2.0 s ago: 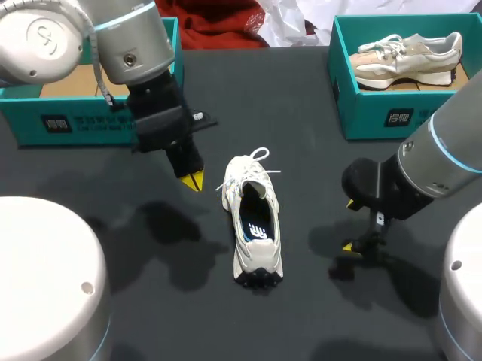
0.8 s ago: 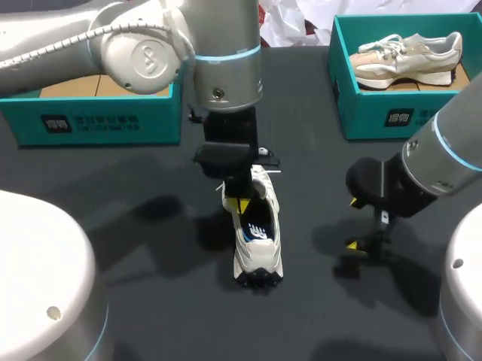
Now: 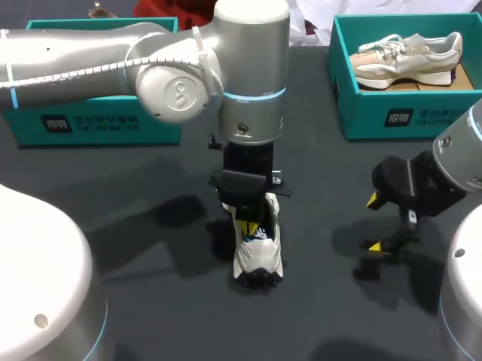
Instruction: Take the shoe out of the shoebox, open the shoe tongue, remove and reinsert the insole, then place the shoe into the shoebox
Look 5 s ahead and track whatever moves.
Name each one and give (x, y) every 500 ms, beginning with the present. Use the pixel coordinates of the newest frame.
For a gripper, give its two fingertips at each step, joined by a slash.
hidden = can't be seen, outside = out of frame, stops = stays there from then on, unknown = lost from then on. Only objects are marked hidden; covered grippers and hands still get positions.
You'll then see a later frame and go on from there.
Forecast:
robot's left gripper: (249, 232)/(249, 232) (246, 239)/(246, 239) (250, 235)/(250, 235) (248, 246)/(248, 246) (259, 241)/(259, 241) (252, 251)/(252, 251) (255, 253)/(254, 253) (261, 253)/(261, 253) (262, 250)/(262, 250) (254, 225)/(254, 225) (259, 227)/(258, 227)

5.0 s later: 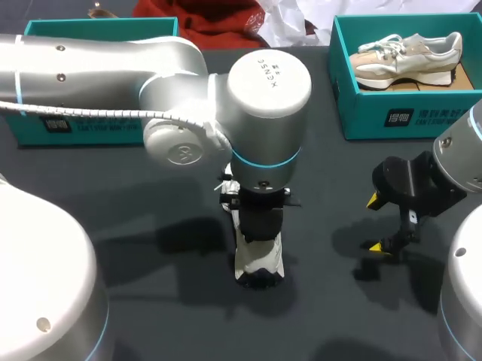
robot's left gripper: (259, 227)/(258, 227) (272, 226)/(241, 227) (279, 221)/(236, 223) (279, 207)/(237, 211) (271, 195)/(238, 201) (262, 171)/(239, 177) (251, 176)/(244, 177) (261, 205)/(253, 206) (265, 207)/(254, 209) (267, 208)/(255, 211) (264, 194)/(230, 212)

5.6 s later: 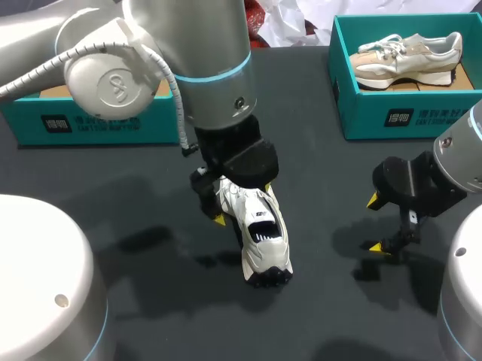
white sneaker with black logo: (256, 219) (256, 219) (256, 219) (256, 219) (256, 219) (256, 219) (256, 219) (254, 218) (247, 210) (240, 174) (217, 132)
robot's left gripper: (259, 192)/(222, 221) (251, 195)/(232, 234) (256, 214)/(263, 254) (265, 228)/(273, 268) (266, 230)/(274, 268) (269, 244)/(277, 281) (267, 256)/(276, 287) (269, 268)/(273, 279) (271, 270)/(272, 276) (252, 231)/(252, 236) (224, 186)/(224, 192)

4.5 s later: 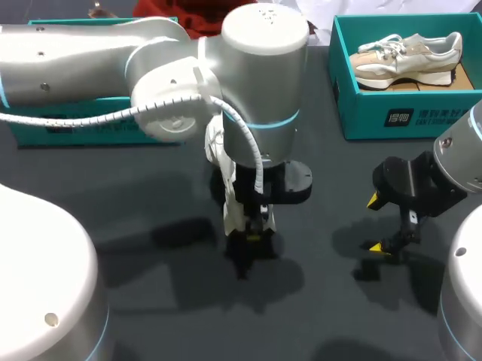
white sneaker with black logo: (240, 174) (217, 132) (195, 106) (156, 76) (117, 56) (86, 41) (64, 28) (41, 14) (44, 13) (53, 16) (62, 18)
robot's left gripper: (252, 231)/(252, 236) (224, 186)/(224, 192) (207, 170)/(207, 175) (138, 116)/(137, 120) (118, 113)/(116, 118) (62, 63)/(60, 67) (54, 51)/(51, 54) (17, 31)/(14, 34) (11, 27)/(5, 29) (9, 31)/(3, 33) outside

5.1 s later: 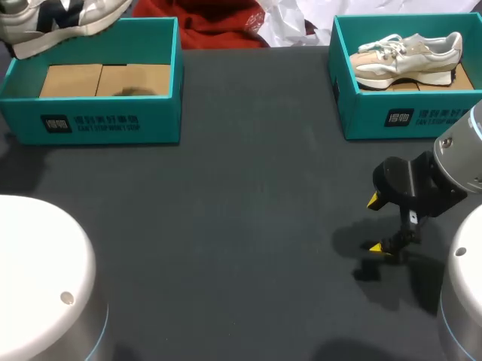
white sneaker with black logo: (64, 19) (72, 35) (80, 52) (86, 65) (90, 74) (96, 84) (100, 92) stops
robot's left gripper: outside (2, 36)/outside (20, 58)/(14, 56) (20, 64)/(14, 63) (31, 80)/(25, 79) (34, 89)/(29, 87) (40, 102)/(34, 100) (43, 108)/(37, 106) (48, 110)/(33, 105) (50, 94)/(25, 88) (52, 89)/(19, 82)

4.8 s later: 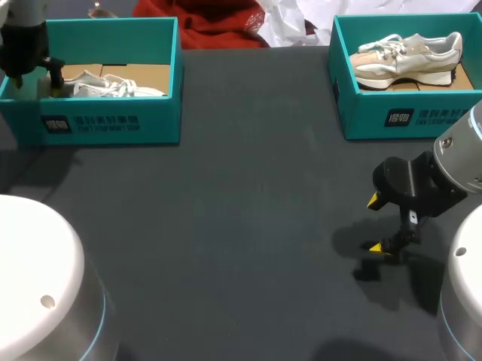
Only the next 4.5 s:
robot's left gripper: (53, 95)/(21, 87) (48, 76)/(11, 71) (29, 54)/outside (17, 41)/outside stops
robot's right gripper: (374, 252)/(371, 213) (374, 252)/(371, 213) (374, 252)/(371, 213) (374, 252)/(371, 213) (386, 215)/(390, 181) (406, 160)/(414, 131) (414, 154)/(426, 128) (427, 102)/(451, 88) (428, 88)/(455, 76) (423, 53)/(456, 42)

